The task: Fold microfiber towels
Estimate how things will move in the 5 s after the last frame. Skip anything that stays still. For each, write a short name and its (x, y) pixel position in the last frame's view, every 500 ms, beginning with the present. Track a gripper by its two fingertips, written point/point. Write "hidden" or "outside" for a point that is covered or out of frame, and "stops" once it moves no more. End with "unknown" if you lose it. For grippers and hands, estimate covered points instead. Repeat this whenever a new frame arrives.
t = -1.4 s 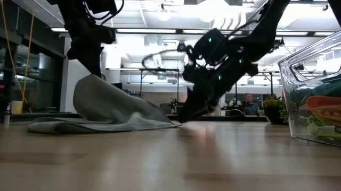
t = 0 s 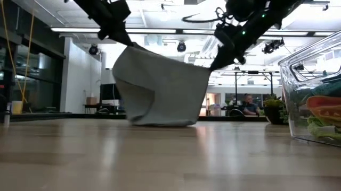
gray microfiber towel: (161, 88) (173, 83) (173, 91) (164, 101) (163, 105) (167, 87) (170, 75) (170, 92) (169, 106) (168, 115) (168, 118)
robot's left gripper: (132, 47)/(132, 47) (143, 39)/(143, 39) (132, 60)/(132, 60) (105, 76)/(105, 76) (104, 73)/(104, 73) (136, 38)/(136, 38) (133, 45)/(133, 45) (115, 88)/(115, 88) (121, 83)/(121, 83) (124, 101)/(124, 101) (129, 108)/(129, 108)
robot's right gripper: (210, 71)/(210, 71) (210, 48)/(210, 48) (217, 48)/(217, 48) (228, 60)/(228, 60) (231, 79)/(231, 79) (217, 47)/(217, 47) (220, 50)/(220, 50) (235, 89)/(235, 89) (229, 91)/(229, 91) (220, 108)/(220, 108) (220, 115)/(220, 115)

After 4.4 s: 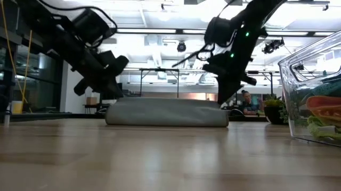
gray microfiber towel: (167, 114) (168, 118) (170, 119) (170, 120) (170, 120) (170, 120) (191, 119) (220, 117) (244, 114) (236, 112) (226, 112)
robot's left gripper: (122, 98)/(122, 98) (128, 107)/(128, 107) (127, 109)/(129, 108) (130, 88)/(134, 85) (140, 41)/(140, 33) outside outside outside outside stops
robot's right gripper: (221, 103)/(221, 103) (220, 115)/(220, 115) (219, 114)/(222, 114) (216, 98)/(228, 101) (219, 108)/(234, 113) (214, 118)/(230, 123) (217, 130)/(225, 131) (259, 124)/(259, 124) (275, 90)/(275, 90) (231, 91)/(231, 91) (205, 98)/(205, 98)

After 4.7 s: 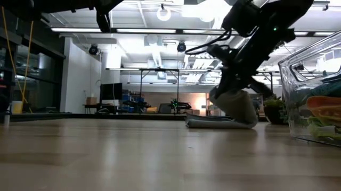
gray microfiber towel: (230, 112) (222, 112) (218, 116) (214, 119) (214, 119) (216, 119) (234, 112) (271, 80) (296, 48) (321, 15) (324, 23)
robot's left gripper: outside outside outside outside outside outside (131, 0)/outside (132, 3)/outside stops
robot's right gripper: (217, 99)/(217, 99) (202, 97)/(202, 97) (188, 80)/(195, 88) (201, 75)/(212, 88) (229, 116)/(245, 122) (230, 126)/(243, 130) (248, 114)/(248, 114) (273, 52)/(273, 52) outside outside outside

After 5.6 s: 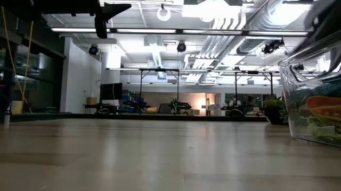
gray microfiber towel: (328, 33) (323, 38) (331, 80) stops
robot's left gripper: (131, 5)/outside (132, 9)/(132, 1) (132, 13)/(132, 5) (132, 14)/(132, 6) (132, 16)/(132, 8) (132, 16)/(132, 8) (132, 13)/(132, 6) outside outside outside outside
robot's right gripper: outside outside outside outside outside outside outside (244, 25)/(244, 26) outside outside outside

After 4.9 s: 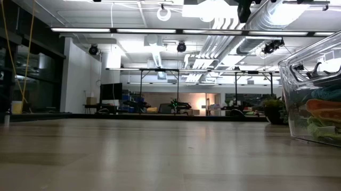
robot's left gripper: outside outside outside outside outside outside (91, 6)/(91, 6) (90, 33)/(90, 33) (89, 54)/(89, 54) (90, 57)/(90, 57) (90, 57)/(90, 57)
robot's right gripper: outside outside outside outside outside outside outside outside (225, 4)/(225, 4) (244, 13)/(244, 13) (264, 31)/(264, 31)

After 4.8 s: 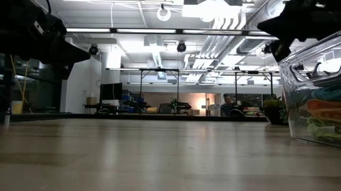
robot's right gripper: (256, 25)/(256, 25) (268, 45)/(268, 45) (268, 51)/(268, 51) stops

